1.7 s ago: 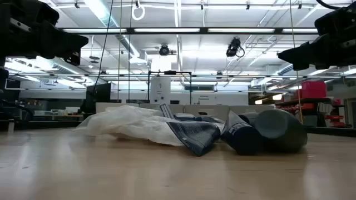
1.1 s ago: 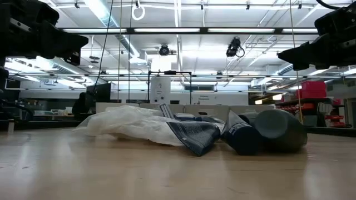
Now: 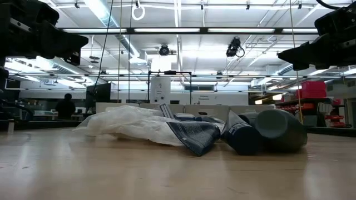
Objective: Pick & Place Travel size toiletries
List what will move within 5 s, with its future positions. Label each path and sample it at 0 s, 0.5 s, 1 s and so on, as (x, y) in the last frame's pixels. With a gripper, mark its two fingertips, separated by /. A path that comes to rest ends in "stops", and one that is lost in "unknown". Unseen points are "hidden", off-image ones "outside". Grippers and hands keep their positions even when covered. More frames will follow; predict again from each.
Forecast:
robot's right gripper: (283, 55)/(279, 56) (283, 55)/(279, 56) (283, 55)/(279, 56) (283, 55)/(279, 56) (283, 55)/(279, 56) (283, 55)/(279, 56) (283, 47)/(279, 49) (279, 32)/(276, 34) (273, 20)/(271, 22) (253, 13)/(252, 16) (233, 14)/(232, 17)

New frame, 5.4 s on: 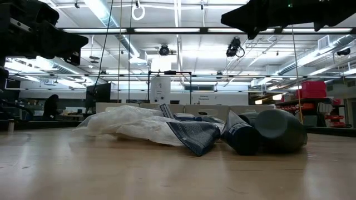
robot's right gripper: (221, 19)/(220, 22) (216, 22)/(216, 25) (215, 22)/(215, 25) (207, 33)/(207, 36) (197, 36)/(198, 40) (204, 48)/(206, 52) (205, 63)/(212, 70) (206, 74)/(221, 85) (207, 80)/(223, 88) (206, 104)/(223, 109) (207, 122)/(226, 124)

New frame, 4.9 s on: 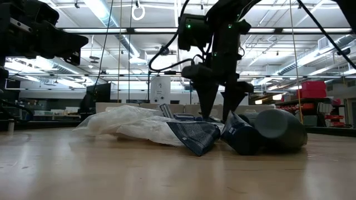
small gray-blue tube: (212, 122) (212, 122) (212, 122) (212, 122) (212, 123) (212, 121) (213, 112) (214, 100) (210, 91) (205, 81) (205, 78)
robot's right gripper: (206, 119)/(225, 122) (208, 133)/(227, 132) (210, 136)/(224, 135) (209, 136)/(224, 135) (206, 135)/(221, 135) (208, 134)/(223, 134) (207, 112)/(222, 114) (205, 97)/(218, 102) (204, 94)/(216, 98) (197, 74)/(208, 79) (199, 75)/(209, 80)

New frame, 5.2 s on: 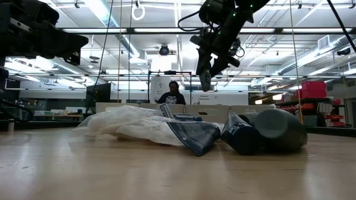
small gray-blue tube: (205, 77) (206, 79) (207, 92) hidden hidden hidden hidden hidden hidden hidden hidden
robot's right gripper: (198, 75)/(207, 79) (199, 76)/(209, 79) (200, 90)/(209, 92) (200, 101)/(210, 102) (199, 102)/(211, 104) (197, 96)/(209, 99) (191, 83)/(200, 86) (186, 76)/(192, 81) (185, 62)/(190, 69) (190, 49)/(191, 58) (214, 33)/(210, 43)

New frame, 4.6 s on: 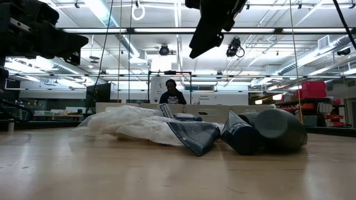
gray tube with round cap: (258, 126) (258, 126) (258, 126) (258, 126) (258, 126) (258, 126) (258, 126) (257, 126) (257, 127) (257, 122) (250, 90)
navy blue tube: (241, 135) (241, 135) (241, 135) (241, 135) (241, 135) (241, 135) (241, 135) (241, 135) (241, 135) (242, 135) (248, 139)
large dark gray bottle: (280, 131) (280, 131) (280, 131) (280, 131) (280, 131) (280, 131) (281, 131) (283, 131) (284, 131) (287, 131) (291, 131)
robot's right gripper: (193, 48)/(193, 57) (220, 30)/(215, 40) (244, 25)/(225, 35) (258, 49)/(230, 56) (260, 80)/(232, 82) (260, 99)/(232, 100) (268, 116)/(235, 117) (270, 135)/(239, 134) (268, 137)/(241, 136) (267, 131)/(241, 130) (259, 96)/(236, 98)

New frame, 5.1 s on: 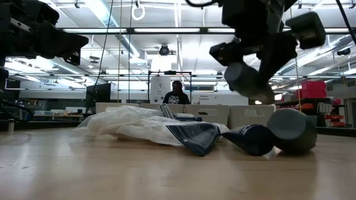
gray tube with round cap: (249, 83) (227, 69) (213, 74) (212, 78) (213, 78) (210, 89) (208, 98) hidden hidden hidden hidden
robot's right gripper: (256, 88)/(233, 90) (225, 70)/(214, 73) (204, 73)/(204, 77) (204, 77)/(208, 79) (205, 75)/(211, 77) (202, 84)/(208, 86) (201, 100)/(208, 101) (200, 100)/(209, 102) (200, 100)/(209, 102) (195, 80)/(201, 82) (187, 73)/(191, 76)

